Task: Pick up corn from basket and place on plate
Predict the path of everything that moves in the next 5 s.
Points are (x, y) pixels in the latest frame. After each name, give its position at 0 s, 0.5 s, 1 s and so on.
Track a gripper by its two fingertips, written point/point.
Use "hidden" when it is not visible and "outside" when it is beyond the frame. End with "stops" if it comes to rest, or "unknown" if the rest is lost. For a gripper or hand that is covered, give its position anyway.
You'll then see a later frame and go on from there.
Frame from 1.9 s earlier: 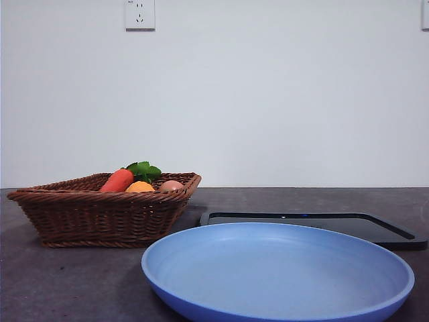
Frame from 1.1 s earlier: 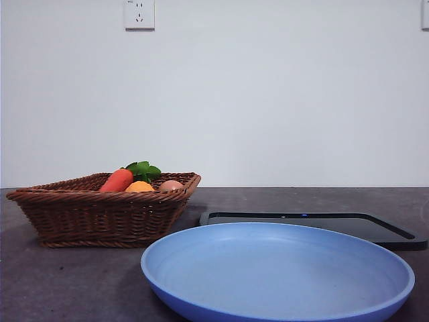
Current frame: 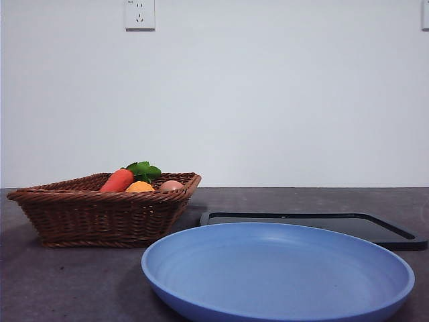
blue plate: (278, 275) (278, 275) (278, 275) (278, 275) (275, 276) (295, 201) (324, 96) (335, 55) (340, 54) (344, 70) (286, 130)
yellow-orange corn cob: (139, 195) (139, 195) (139, 195) (139, 195) (139, 195) (139, 195) (139, 195) (139, 195) (137, 197) (135, 167) (179, 90)
left gripper: outside outside outside outside outside (0, 70)/(38, 47) (67, 135)/(111, 113) (112, 192)/(156, 181) (116, 208)/(154, 202) (118, 174)/(157, 170) (159, 102)/(206, 92)
right gripper: outside outside outside (348, 210)/(385, 232) (350, 259)/(362, 262) (375, 176)/(387, 181) (410, 79)/(421, 86) (424, 43)/(428, 50) (426, 41)/(428, 48) (426, 51)/(428, 58) (360, 120)/(366, 124)

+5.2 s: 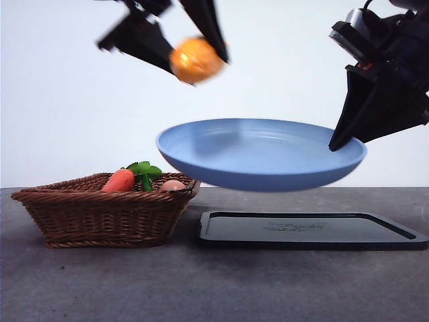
blue plate: (261, 154) (264, 152) (266, 149) (281, 153) (290, 195) (299, 216) stops
yellow-orange corn cob: (197, 60) (253, 133) (264, 132) (275, 139) (278, 184) (290, 204) stops
left gripper: (176, 74)/(226, 61) (231, 139)/(284, 132) (235, 130)/(293, 109) (244, 65)/(301, 32) (240, 64)/(297, 30) (240, 64)/(297, 30) (240, 64)/(297, 30) (244, 61)/(288, 35) (262, 48)/(279, 38) (283, 31)/(287, 28) outside
right gripper: (332, 149)/(339, 152) (335, 147)/(342, 150) (337, 148)/(344, 151) (349, 151)/(356, 154) (347, 193)/(353, 196) (357, 215)/(364, 217) (360, 191)/(381, 200) (384, 103)/(405, 116) (408, 27)/(421, 37) (411, 26)/(420, 30) (411, 26)/(419, 30)

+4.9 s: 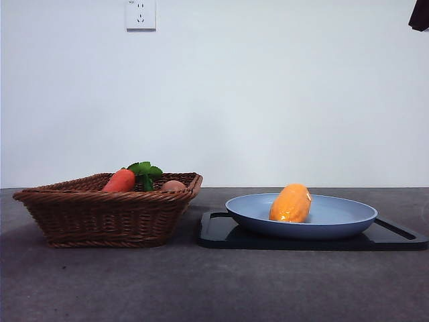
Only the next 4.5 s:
right gripper: (411, 26)/(420, 30) (409, 25)/(417, 29) (395, 20)/(403, 25) (378, 10)/(384, 15) (369, 3)/(375, 9) outside outside outside outside outside

